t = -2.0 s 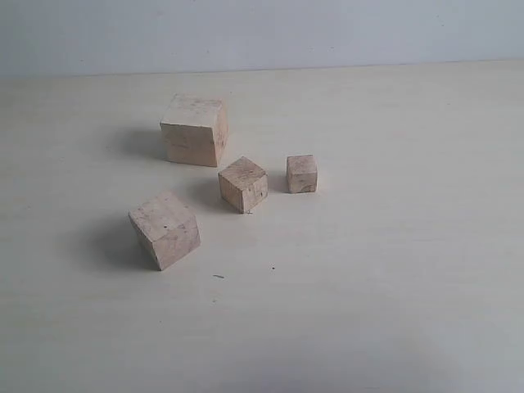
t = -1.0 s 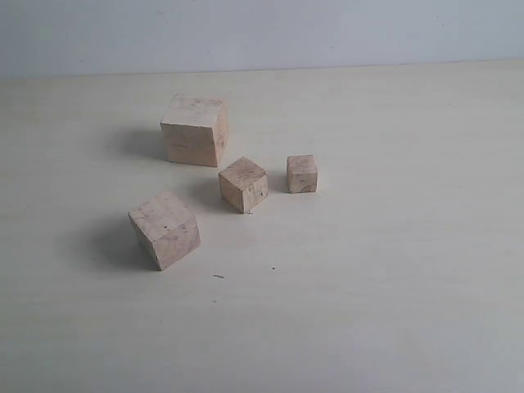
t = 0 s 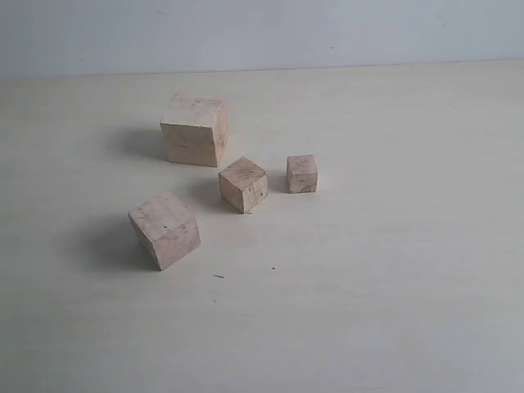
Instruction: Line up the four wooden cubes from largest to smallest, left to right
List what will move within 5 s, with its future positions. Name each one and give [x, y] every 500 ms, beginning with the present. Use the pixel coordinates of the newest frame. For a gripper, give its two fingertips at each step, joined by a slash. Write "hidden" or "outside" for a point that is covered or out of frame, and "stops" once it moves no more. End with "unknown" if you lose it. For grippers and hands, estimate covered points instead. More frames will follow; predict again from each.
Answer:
largest wooden cube: [195, 130] [195, 130] [195, 130] [195, 130] [195, 130] [195, 130] [191, 135] [173, 132] [121, 137] [63, 225] [111, 230]
second-largest wooden cube: [165, 230] [165, 230] [165, 230] [165, 230] [165, 230] [165, 230] [165, 230] [165, 230] [165, 230] [166, 229] [184, 218]
robot's right gripper: outside [363, 87]/[363, 87] [300, 55]/[336, 40] [220, 62]/[282, 47] [210, 135]/[240, 86] [186, 133]/[213, 87] [188, 144]/[211, 101] [178, 138]/[197, 101] [88, 135]/[105, 93] [18, 251]/[29, 198] [73, 246]/[87, 197]

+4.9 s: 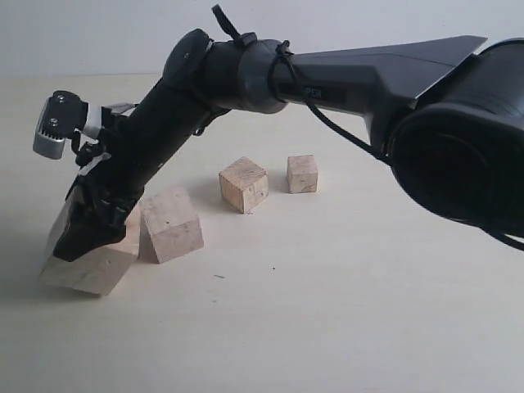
largest wooden cube: [92, 242] [167, 192] [166, 182] stops
second-largest wooden cube: [171, 224] [224, 200] [228, 199] [228, 199] [228, 199] [228, 199] [228, 199] [228, 199] [227, 190] [226, 172] [223, 170]
second-smallest wooden cube: [243, 185] [261, 177] [264, 176] [264, 176] [264, 176] [264, 176] [264, 176] [264, 176] [266, 174] [269, 171] [271, 169]
robot's right gripper: [61, 261]/[73, 210] [141, 202]/[152, 159] [134, 197]/[146, 155] [133, 198]/[146, 155] [119, 186]/[139, 135] [158, 142]/[173, 91] [219, 193]/[224, 149] [230, 216]/[234, 170] [230, 211]/[232, 171] [231, 176]/[232, 134] [224, 189]/[225, 149]

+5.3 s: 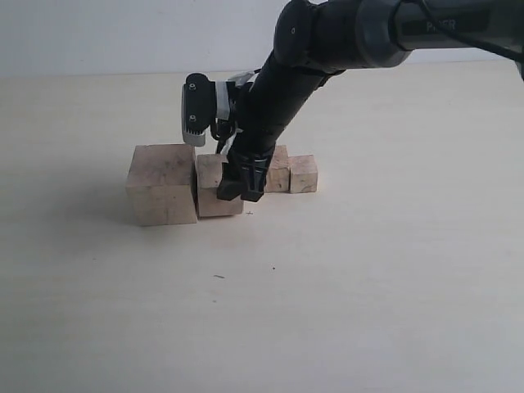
largest wooden cube: [163, 184] [158, 185] [154, 185] [150, 186] [149, 186] stops
second-largest wooden cube: [220, 185] [216, 186] [212, 187] [208, 183] [209, 188] [204, 186] [202, 190] stops
robot's right gripper: [222, 196]/[221, 157] [217, 202]/[216, 162] [212, 198]/[213, 158] [208, 194]/[214, 156] [210, 199]/[213, 160] [203, 197]/[209, 158] [199, 197]/[210, 150] [200, 185]/[211, 140] [256, 182]/[262, 162] [271, 142]/[279, 122] [266, 138]/[284, 104]

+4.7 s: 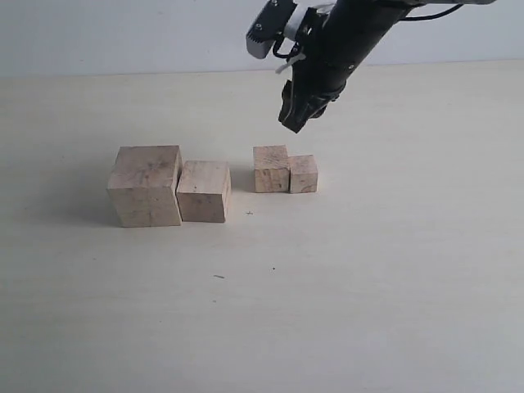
second-smallest wooden cube: [271, 169] [271, 169] [269, 171] [264, 179] [253, 188] [246, 188] [243, 189] [240, 190] [239, 192] stops
robot's right gripper: [283, 124]/[293, 106] [269, 163]/[282, 124] [266, 187]/[272, 157] [262, 196]/[265, 169] [252, 207]/[255, 181] [245, 211]/[249, 185] [239, 215]/[241, 188] [238, 215]/[239, 188] [238, 215]/[239, 188] [231, 230]/[234, 190] [239, 200]/[243, 158]

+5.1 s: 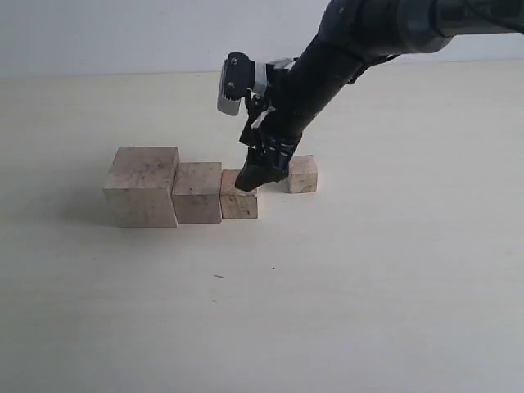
smallest wooden cube: [303, 174] [303, 174] [303, 174] [302, 178] [302, 182] [289, 190] [272, 192] [267, 194] stops
robot's right gripper: [241, 188]/[245, 146] [300, 146]/[310, 118] [306, 152]/[308, 125] [302, 180]/[301, 152] [303, 183]/[302, 162] [286, 203]/[282, 181] [268, 204]/[267, 182] [264, 204]/[265, 183] [266, 216]/[267, 188] [268, 203]/[271, 169] [296, 185]/[301, 160]

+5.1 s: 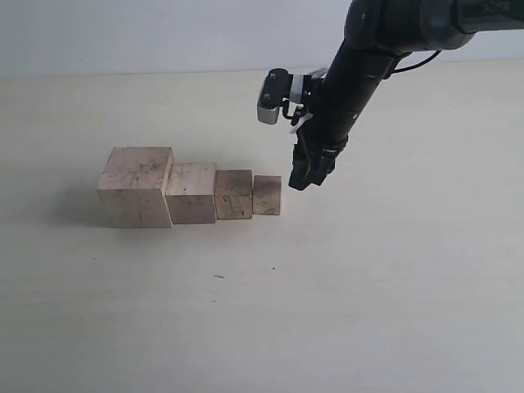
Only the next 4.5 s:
robot's right gripper: [295, 187]/[299, 165] [290, 201]/[291, 197] [284, 199]/[286, 194] [314, 176]/[317, 171] [305, 77]/[305, 77] [329, 76]/[329, 76] [357, 14]/[357, 14] outside outside outside

